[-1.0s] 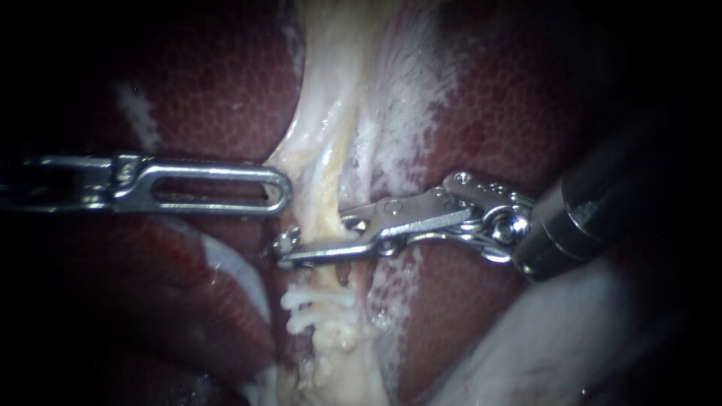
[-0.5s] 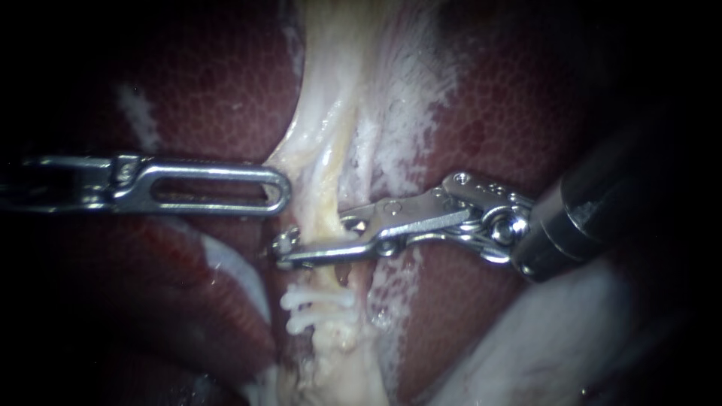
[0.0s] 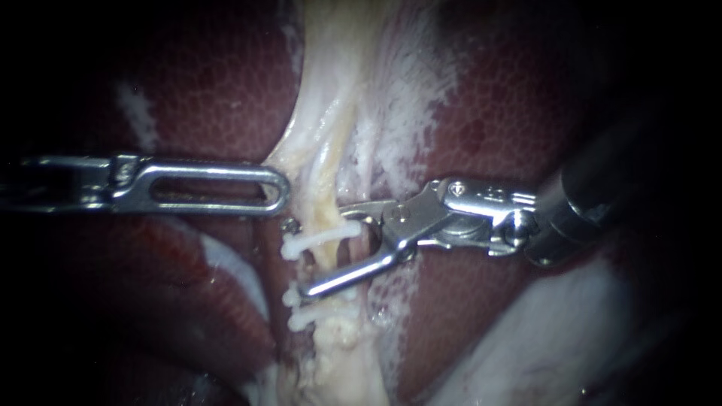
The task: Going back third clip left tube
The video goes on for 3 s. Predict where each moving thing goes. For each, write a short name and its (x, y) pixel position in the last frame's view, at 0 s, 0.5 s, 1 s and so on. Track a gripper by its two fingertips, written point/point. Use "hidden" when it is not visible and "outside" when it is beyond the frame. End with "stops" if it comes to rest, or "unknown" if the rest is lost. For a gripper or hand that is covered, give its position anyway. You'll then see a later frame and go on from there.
white surgical clip: (322, 238) (320, 240) (322, 244) (324, 242) (329, 241) (340, 239) (346, 238)
pale yellowish duct: (322, 219) (320, 219) (323, 221) (325, 220) (330, 219) (339, 218) (344, 218)
left gripper: (288, 191)/(283, 195) (288, 192)/(283, 196) (284, 189)/(280, 194) (288, 187)/(283, 192) (296, 187)/(292, 191) (311, 188)/(307, 192) (320, 188)/(316, 193)
right gripper: (288, 227)/(301, 292) (315, 212)/(331, 284) (413, 205)/(430, 279) (436, 189)/(453, 265) (449, 180)/(466, 258) (445, 182)/(462, 259) (443, 183)/(460, 259)

